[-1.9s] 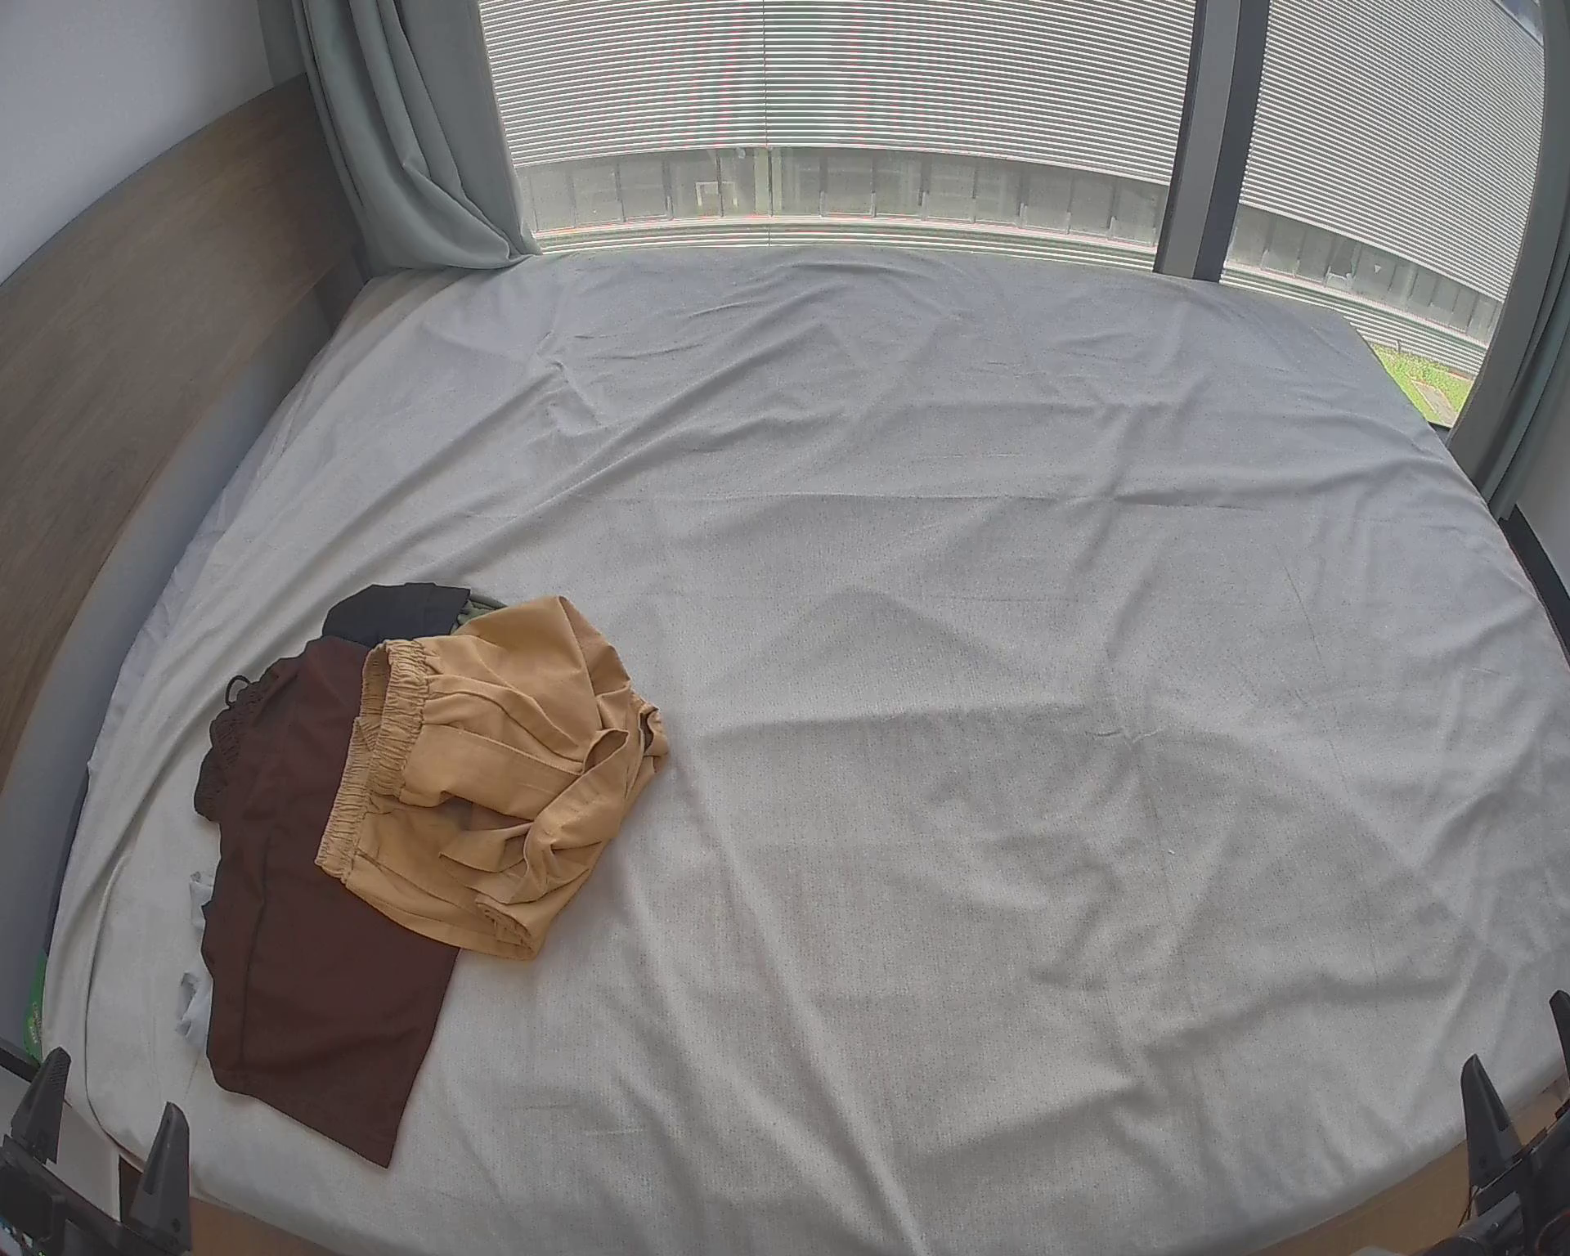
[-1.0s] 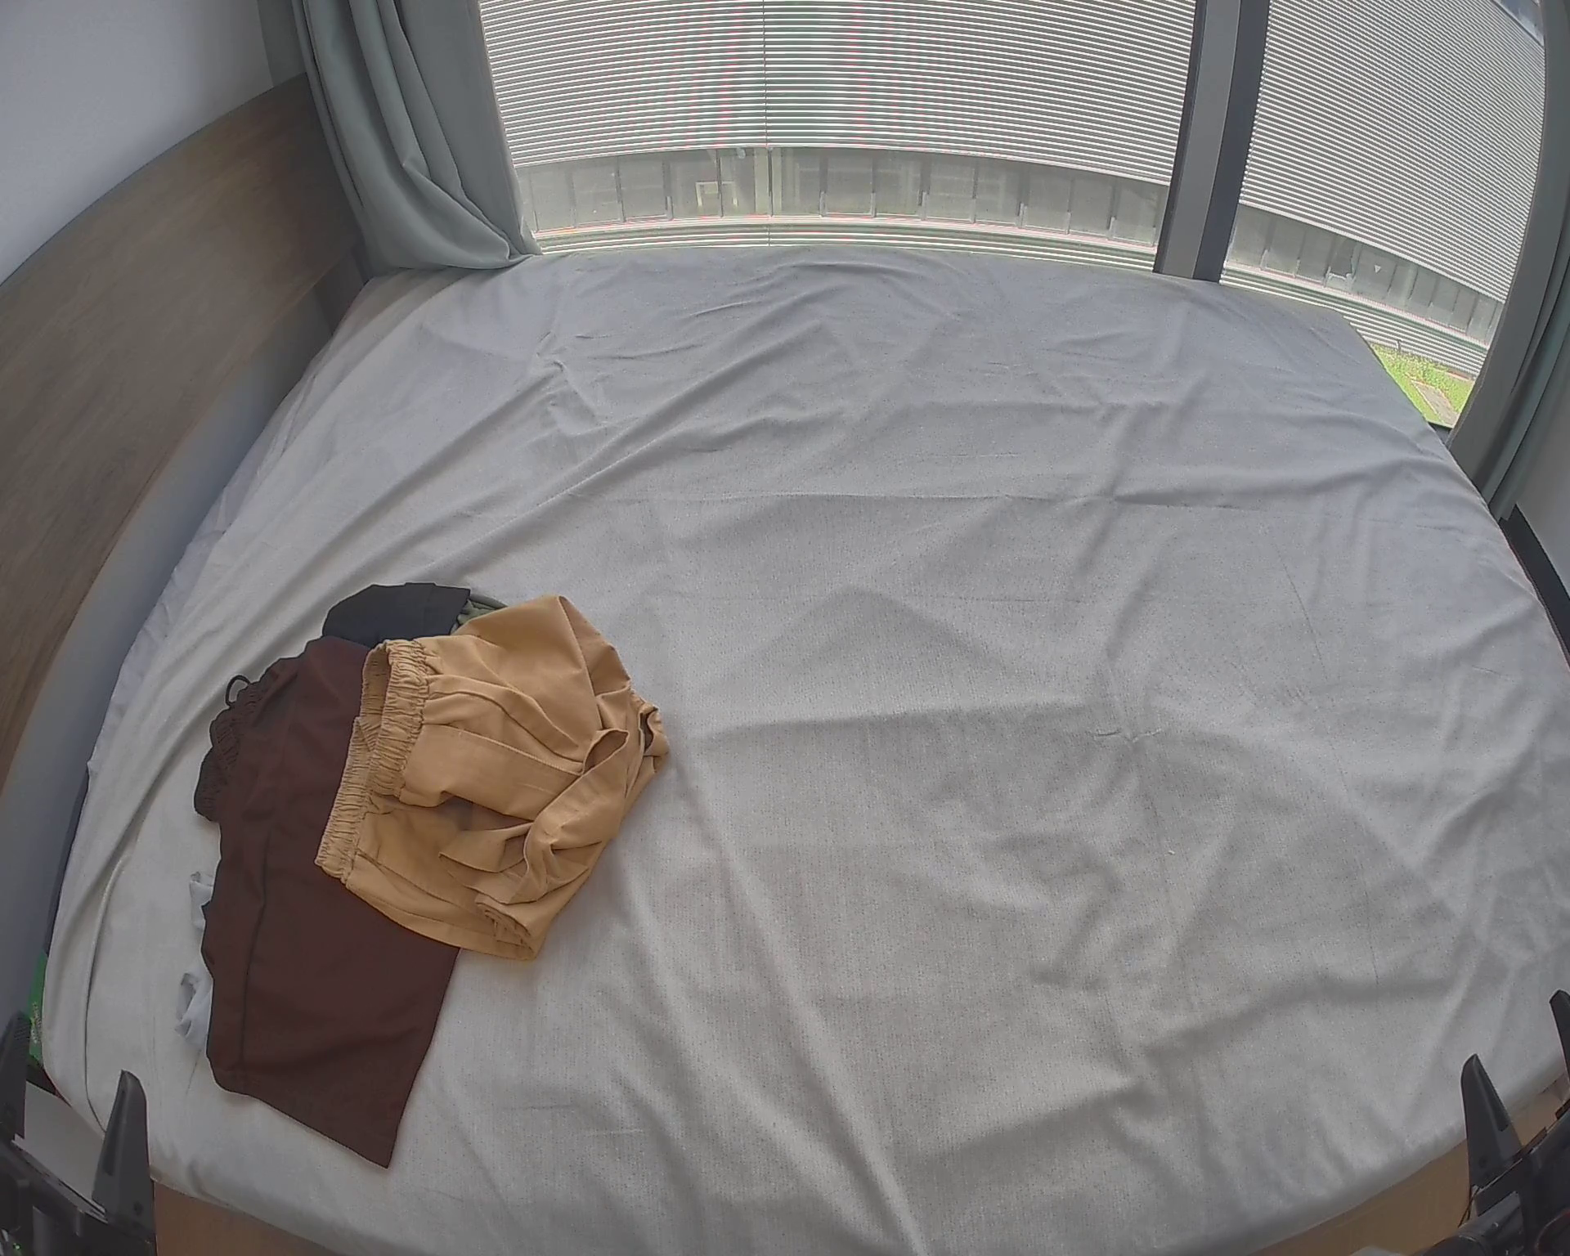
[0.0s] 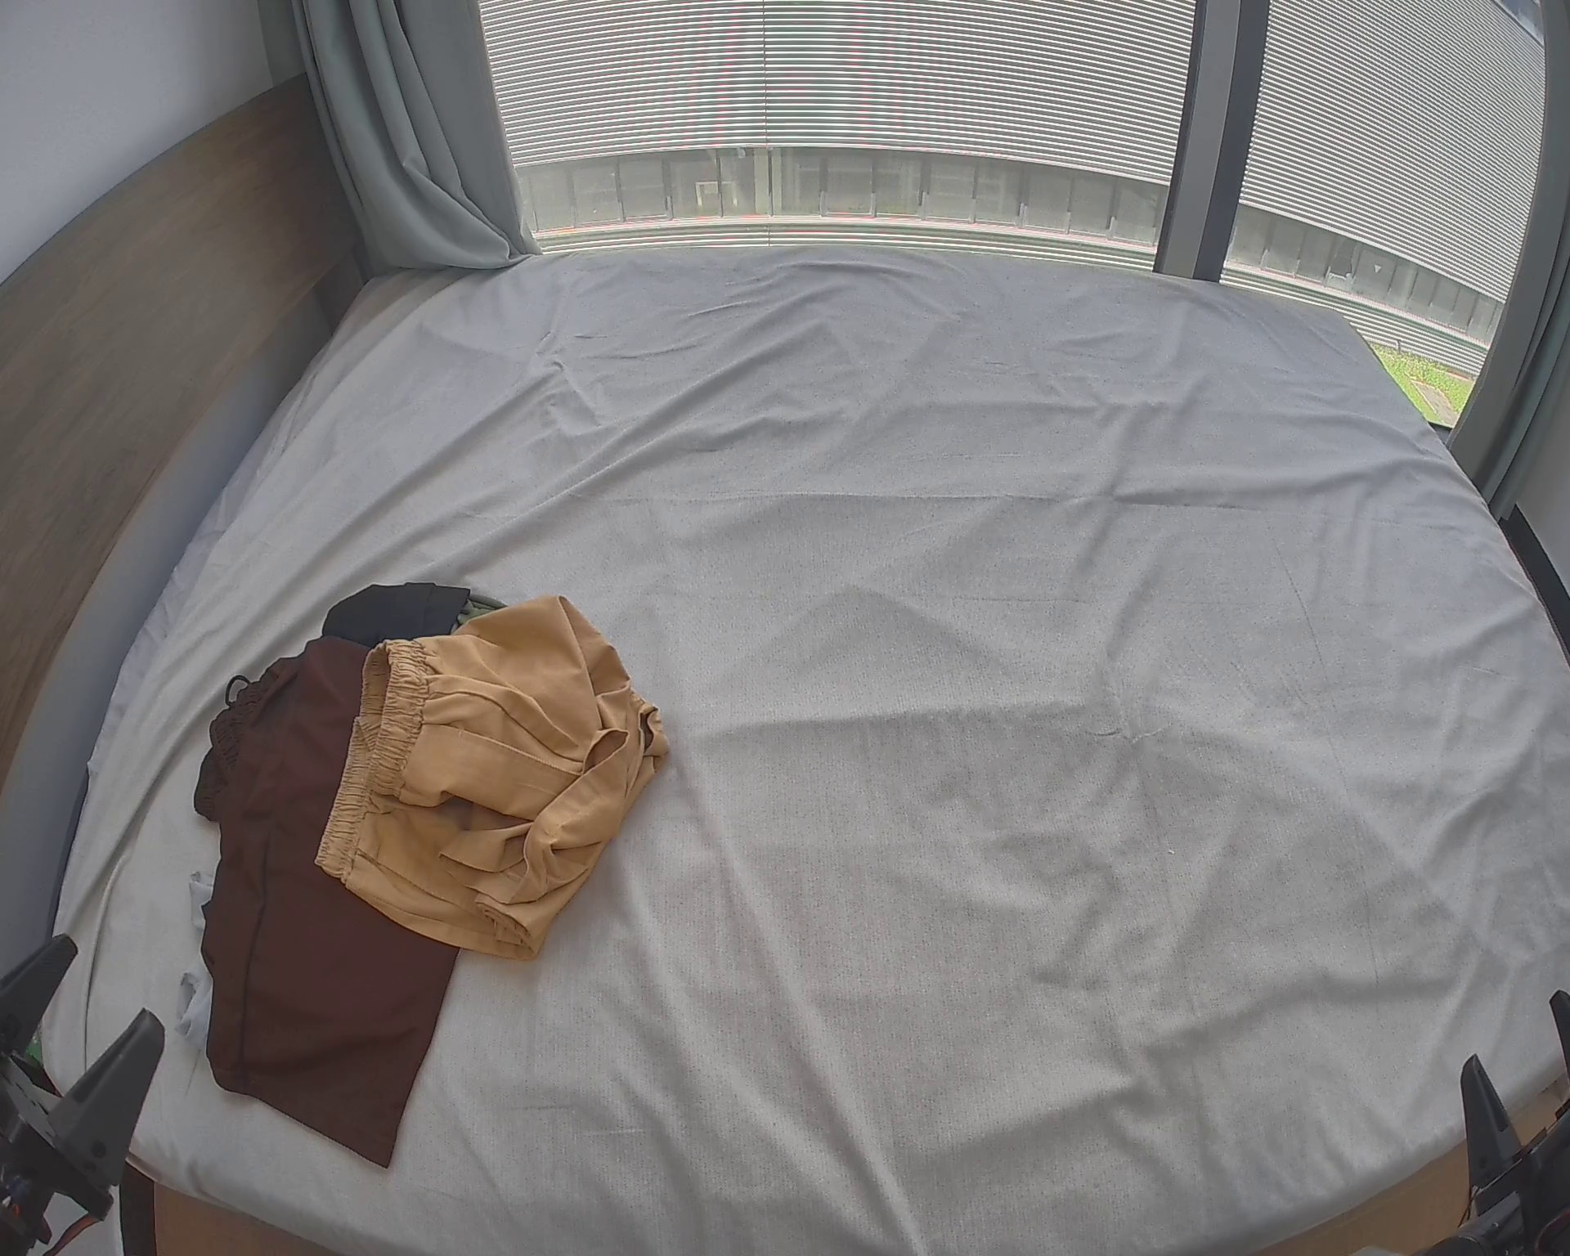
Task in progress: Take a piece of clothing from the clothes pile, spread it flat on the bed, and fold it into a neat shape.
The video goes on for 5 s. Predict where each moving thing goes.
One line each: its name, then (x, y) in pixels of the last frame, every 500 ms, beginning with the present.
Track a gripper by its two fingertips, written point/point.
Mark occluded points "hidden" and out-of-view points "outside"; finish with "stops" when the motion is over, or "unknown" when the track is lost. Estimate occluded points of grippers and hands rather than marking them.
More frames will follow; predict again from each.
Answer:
robot's left gripper: (72, 943)/(151, 1018) (144, 923)/(208, 983) (200, 804)/(268, 828) (246, 770)/(315, 769) (272, 731)/(345, 716) (302, 706)/(368, 687) (337, 704)/(403, 684) (363, 710)/(428, 694) (384, 706)/(448, 691) (408, 713)/(472, 702) (429, 716)/(491, 707)

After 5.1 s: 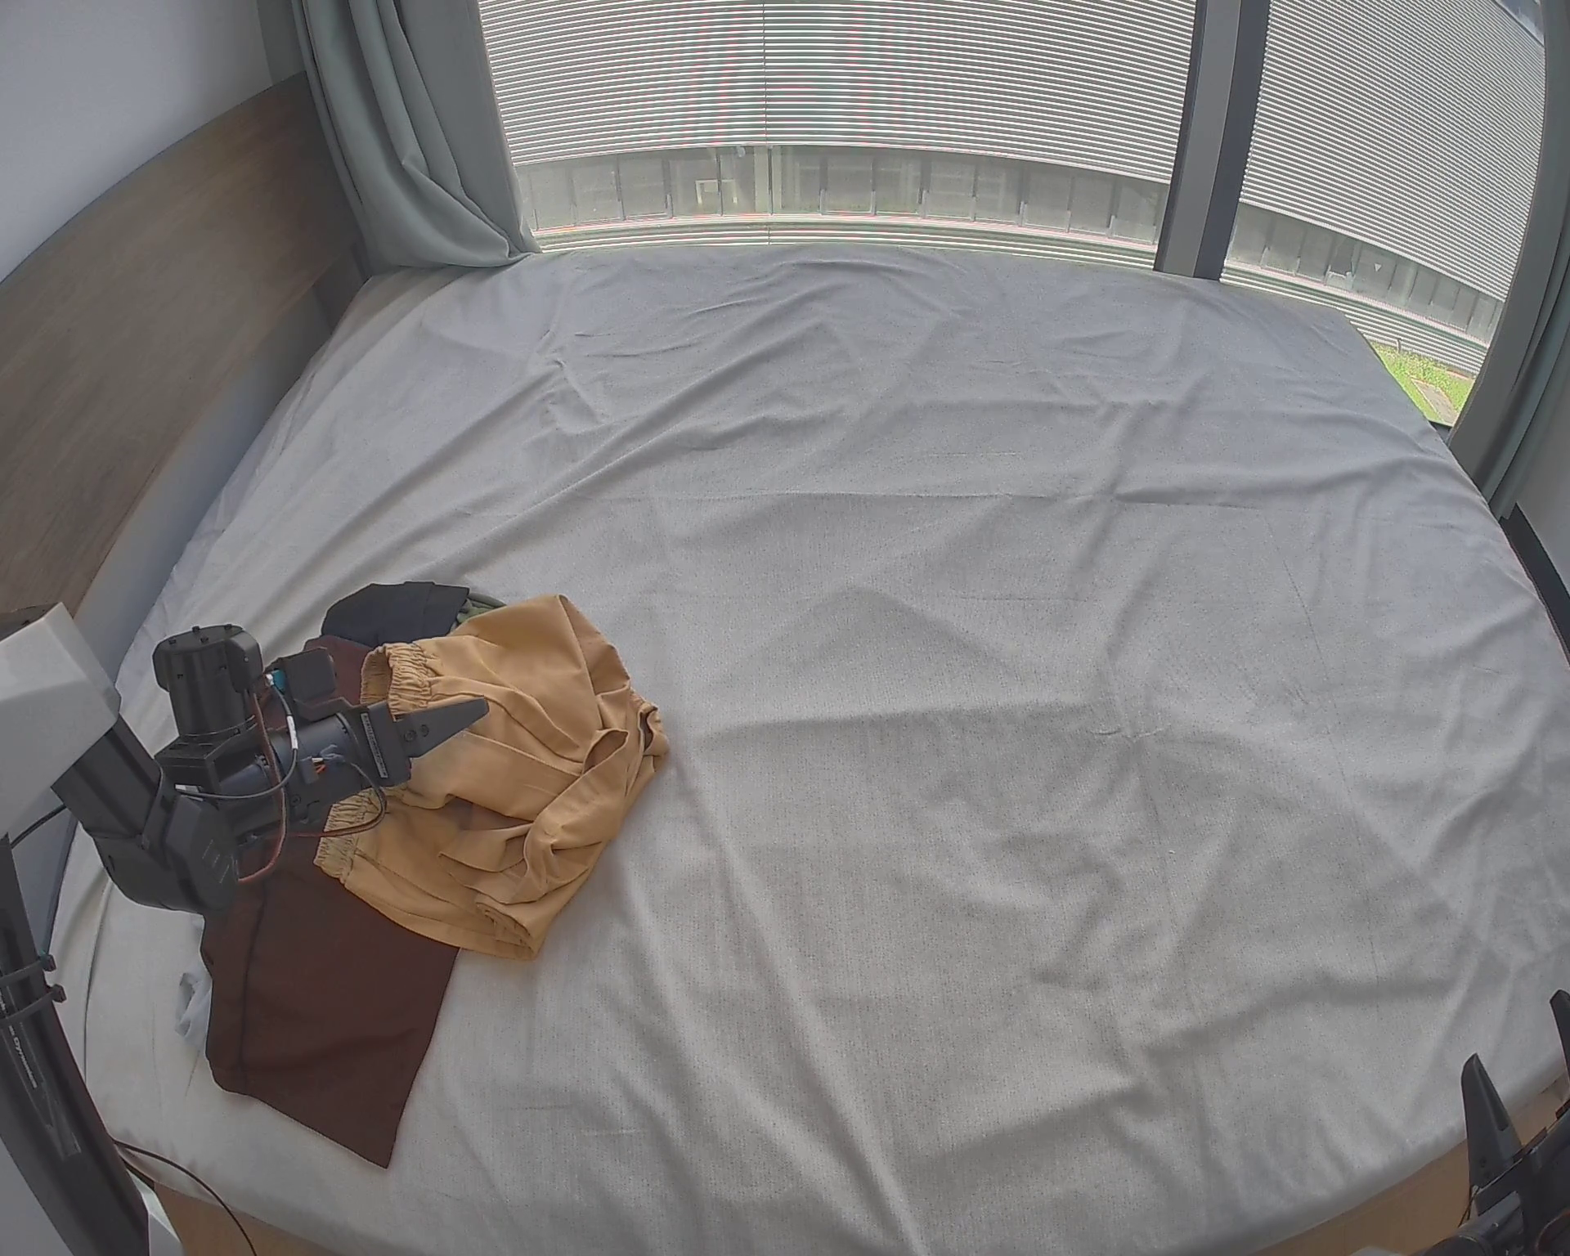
tan drawstring shorts: (488, 775) (491, 775) (499, 775) (504, 777) (512, 778) (520, 779) (527, 780) (540, 780) (562, 778) (609, 778) (706, 787)
robot's left gripper: (435, 717)/(486, 709) (454, 729)/(458, 728) (437, 723)/(440, 721) (423, 735)/(426, 734) (426, 737)/(429, 736) (436, 726)/(439, 723) (469, 685)/(471, 681) (480, 645)/(481, 639) (520, 596)/(521, 588) (598, 580)/(599, 572) (696, 547)/(697, 538)

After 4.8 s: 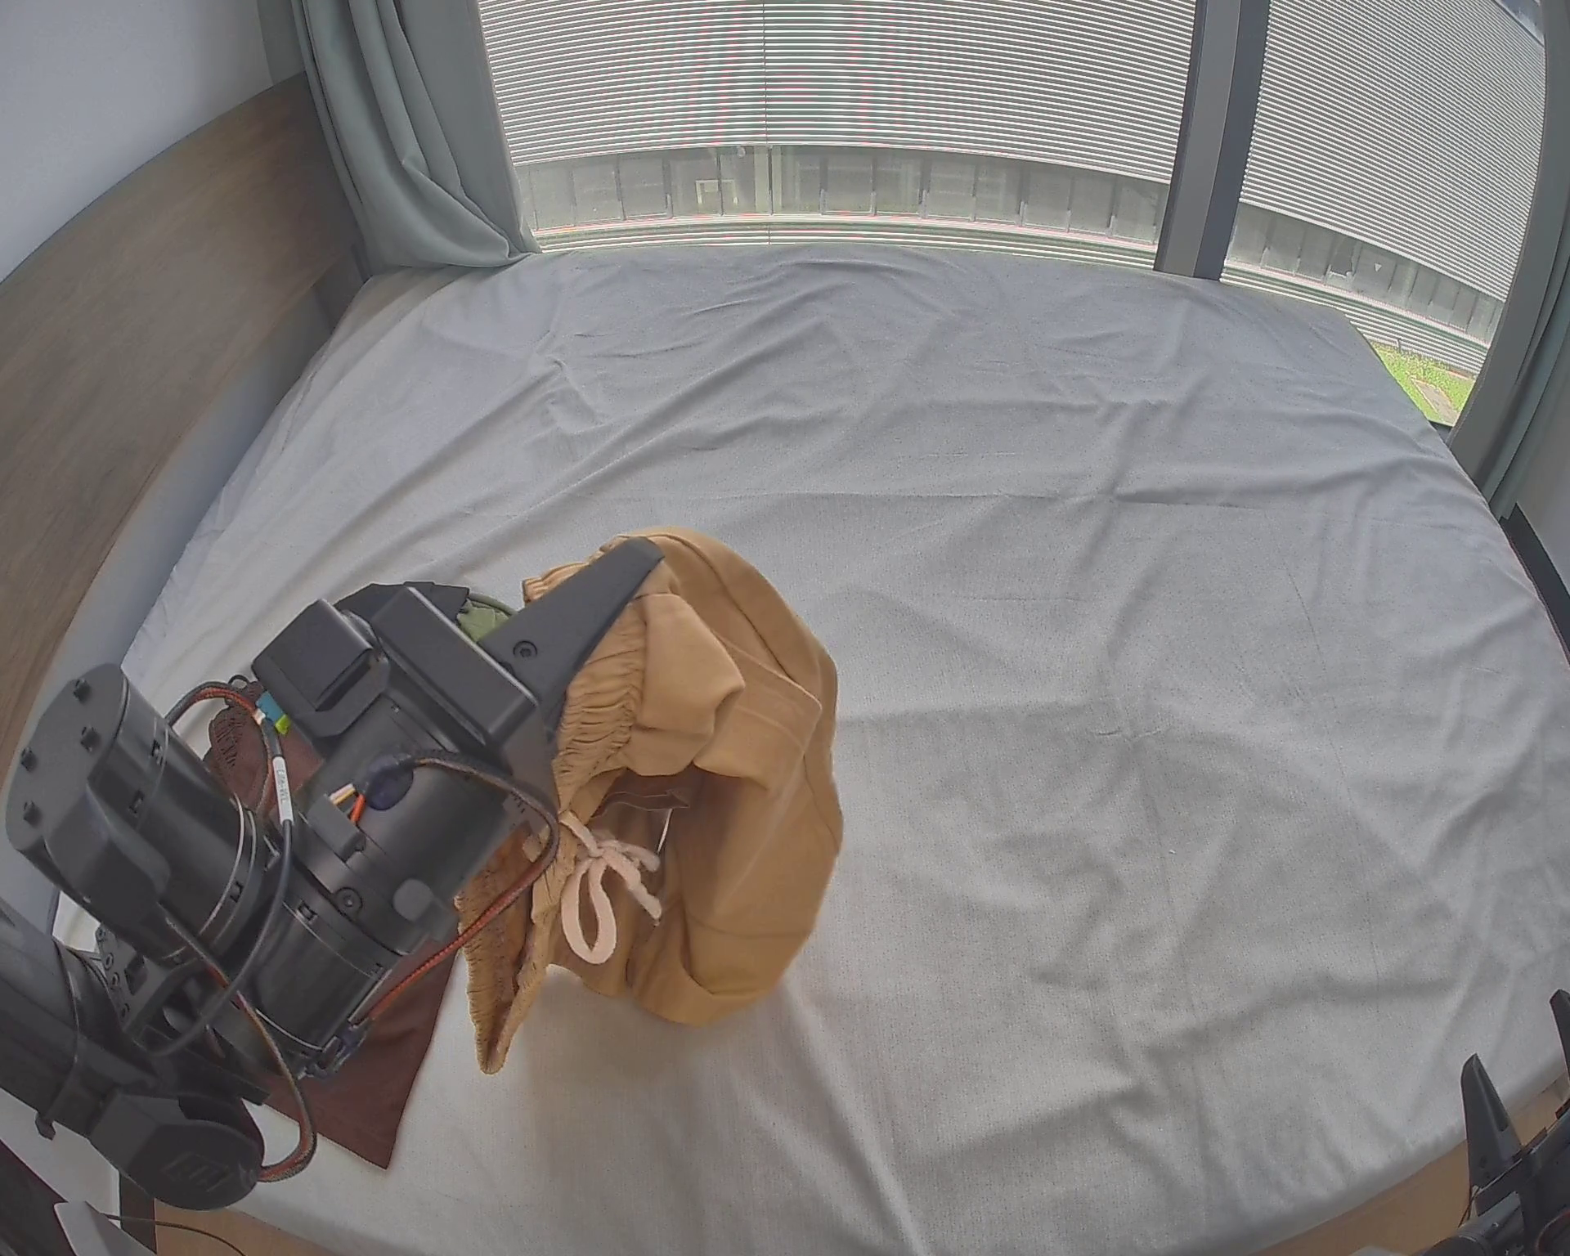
tan drawstring shorts: (650, 782) (790, 795) (895, 846) (1000, 872) (1084, 896) (1081, 909) (1053, 921) (986, 928) (929, 937) (915, 947) (906, 949)
robot's left gripper: (645, 565)/(646, 557) (774, 518)/(775, 508) (987, 599)/(992, 591) (1160, 764)/(1168, 759) (1407, 726)/(1416, 721) (1400, 465)/(1408, 455) (1032, 736)/(1038, 732) (881, 751)/(886, 748) (732, 714)/(737, 711) (652, 761)/(657, 758) (631, 765)/(636, 763)

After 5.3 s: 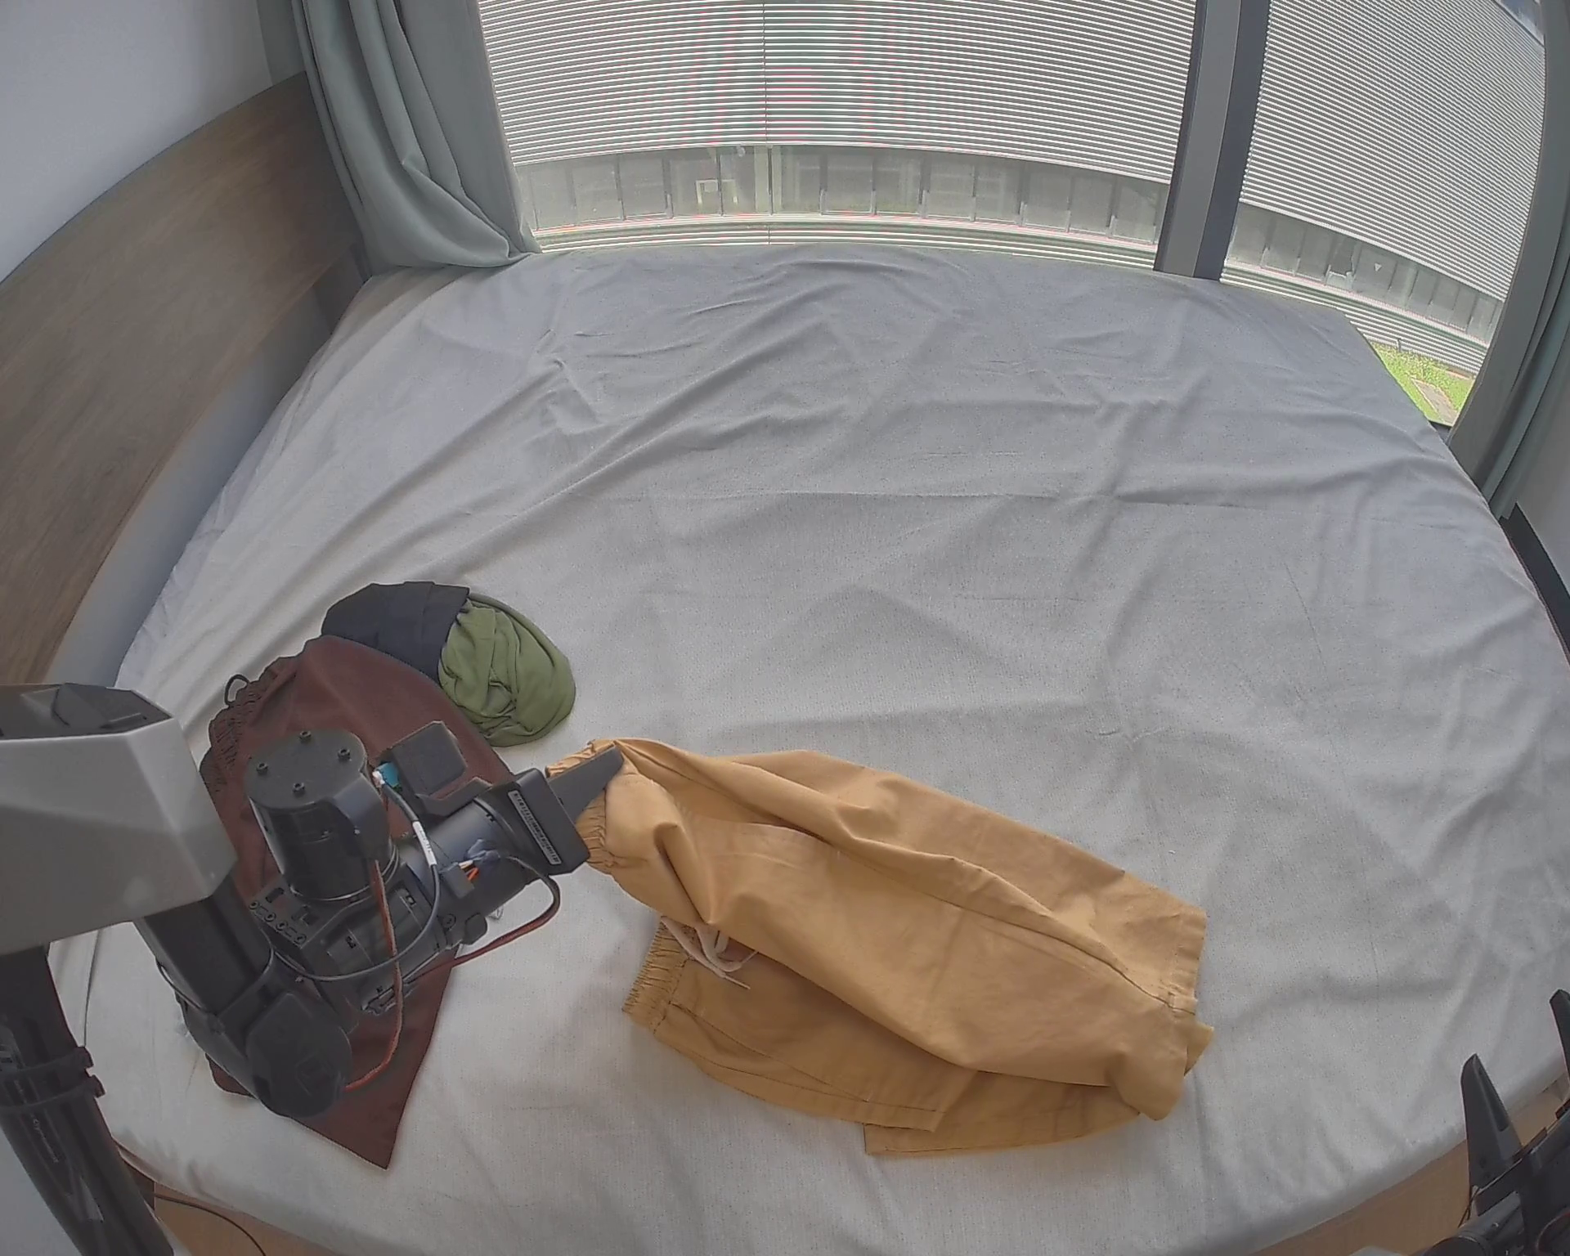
robot's right gripper: (1473, 1057)/(1556, 994) (1473, 1057)/(1556, 994) (1478, 1053)/(1560, 990) outside (1460, 961)/(1522, 898) (1359, 1024)/(1421, 957) (1322, 1011)/(1378, 942) (1270, 1022)/(1330, 973) (1223, 1024)/(1286, 998) (1198, 1011)/(1264, 996) (1177, 1020)/(1243, 1016)

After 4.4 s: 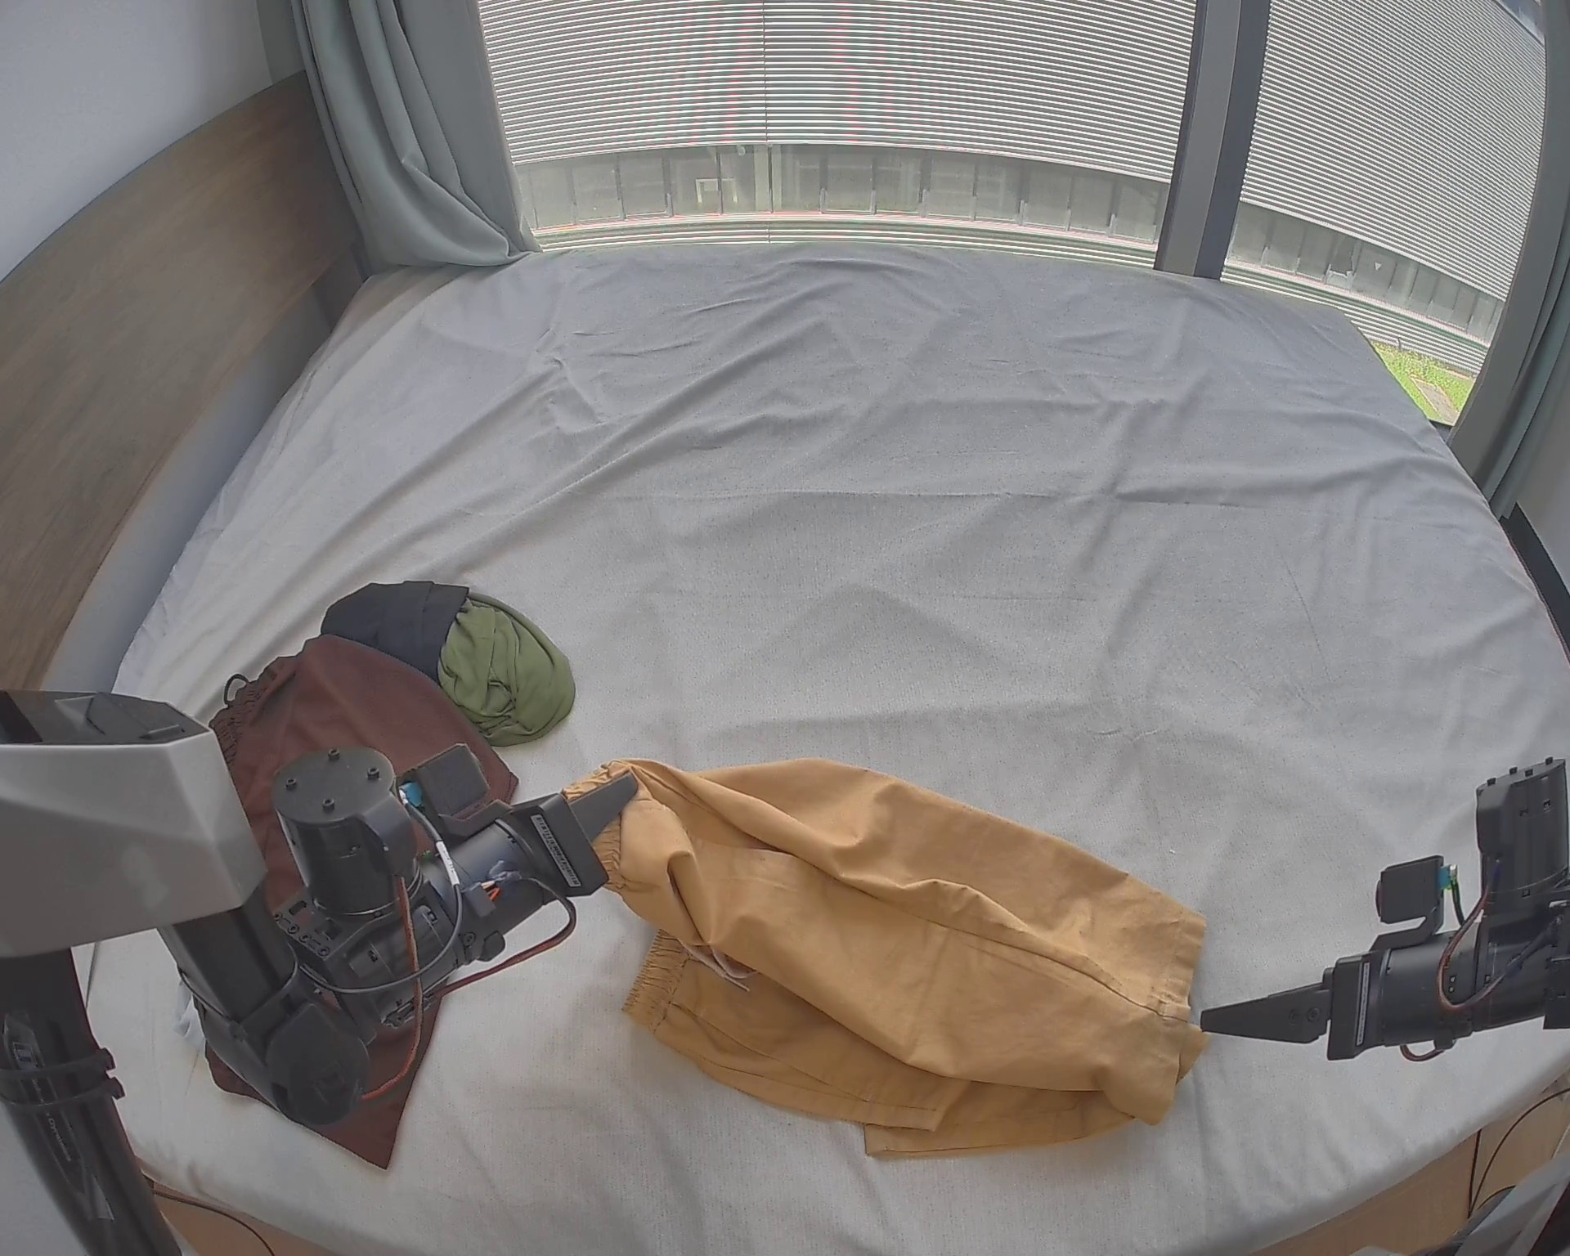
robot's left gripper: (626, 787)/(632, 786) (626, 788)/(632, 787) (626, 787)/(632, 786) (626, 787)/(632, 786) (624, 785)/(630, 784) (623, 784)/(629, 782) (622, 783)/(628, 782) (607, 772)/(612, 770) (582, 748)/(587, 746) stops
robot's right gripper: (1204, 1015)/(1269, 997) (1179, 1020)/(1245, 1016) (1158, 1013)/(1224, 1018) (1139, 1008)/(1205, 1014) (1121, 1019)/(1188, 1029) (1081, 993)/(1143, 1013) (1093, 991)/(1142, 1003) (1144, 913)/(1146, 915) (1175, 869)/(1176, 871) (1170, 890)/(1172, 891) (1118, 891)/(1149, 921)

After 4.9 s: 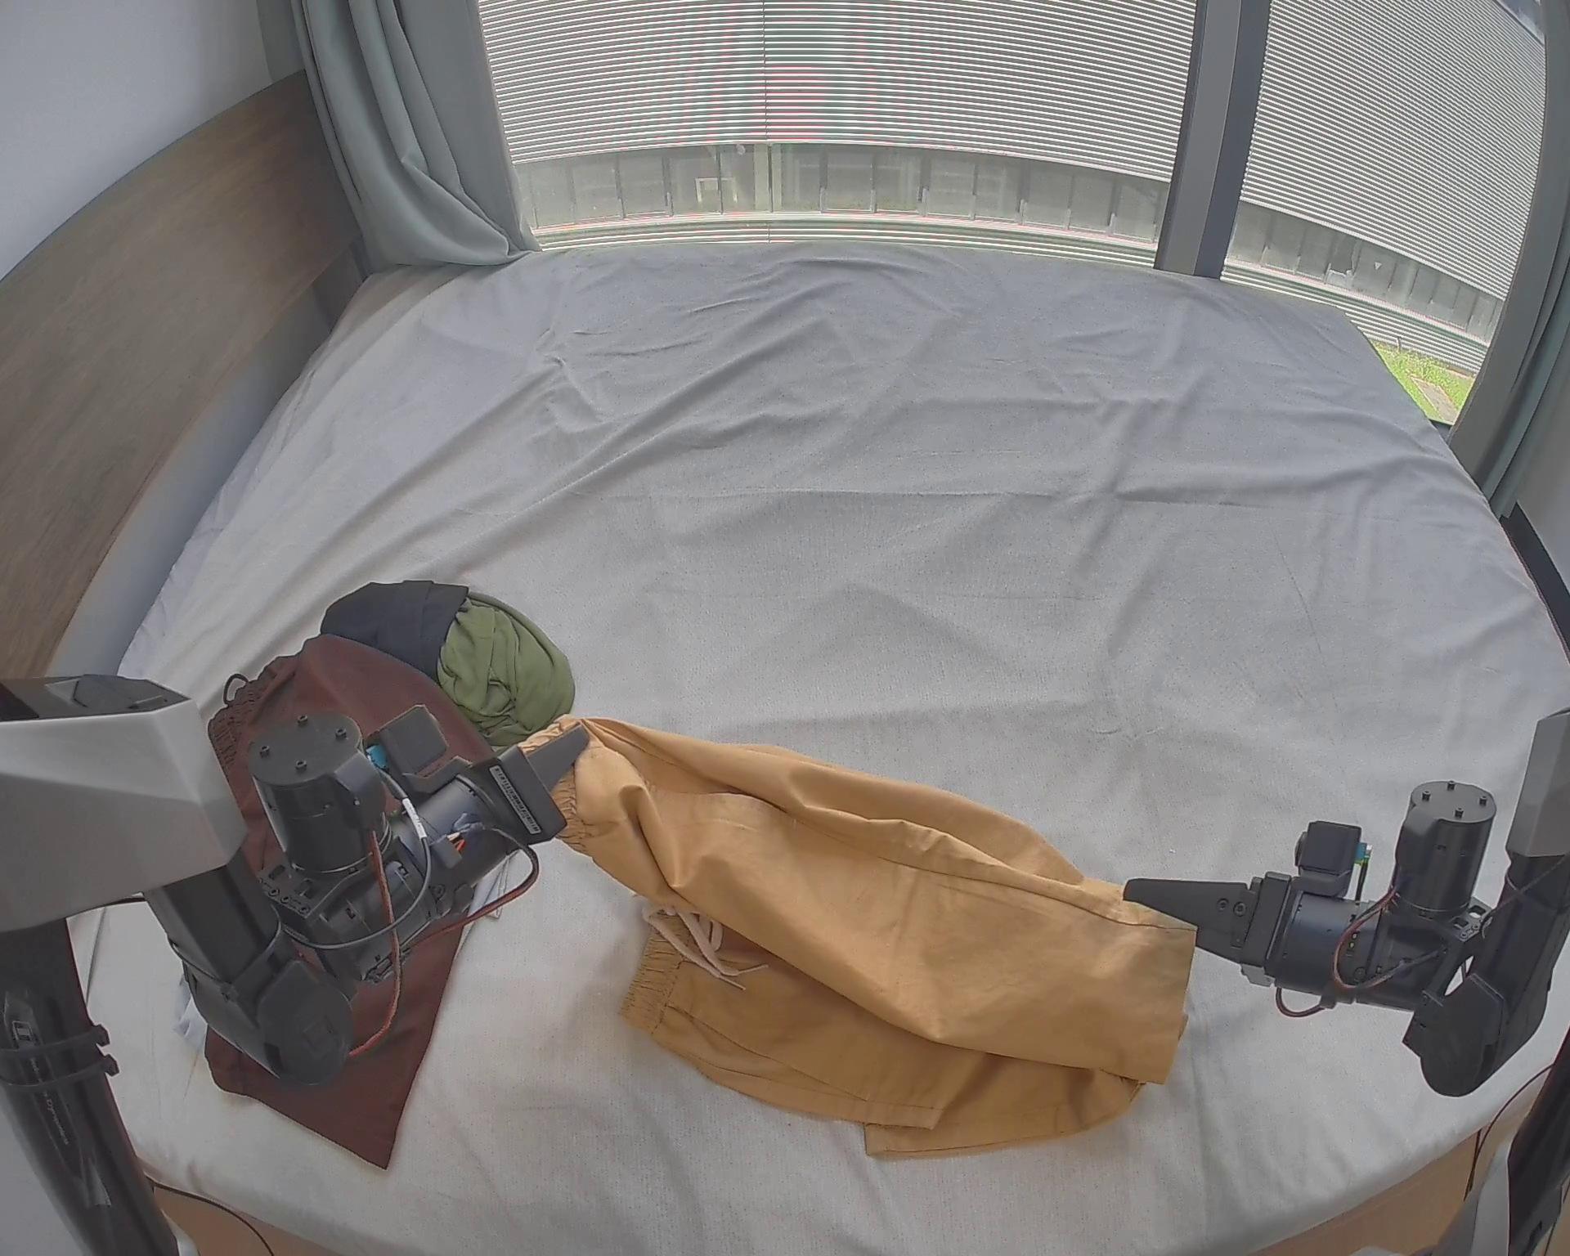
tan drawstring shorts: (876, 939) (875, 939) (874, 939) (870, 927) (865, 907) (859, 887) (851, 870) (844, 855) (843, 849) (842, 843) (843, 834)
robot's left gripper: (577, 739)/(582, 738) (577, 739)/(582, 737) (577, 739)/(582, 737) (577, 739)/(582, 737) (576, 719)/(581, 716) (552, 641)/(557, 639) (531, 639)/(535, 637) (502, 636)/(506, 634) (477, 629)/(481, 627) (495, 638)/(499, 638) (498, 648)/(502, 648)
robot's right gripper: (1130, 886)/(1160, 916) (1093, 896)/(1126, 924) (1075, 893)/(1109, 918) (1091, 904)/(1093, 905) (1100, 872)/(1101, 873) (1122, 795)/(1123, 795) (1126, 751)/(1127, 751) (1132, 692)/(1133, 693) (1146, 661)/(1147, 662) (1167, 643)/(1168, 644) (1189, 626)/(1190, 627)

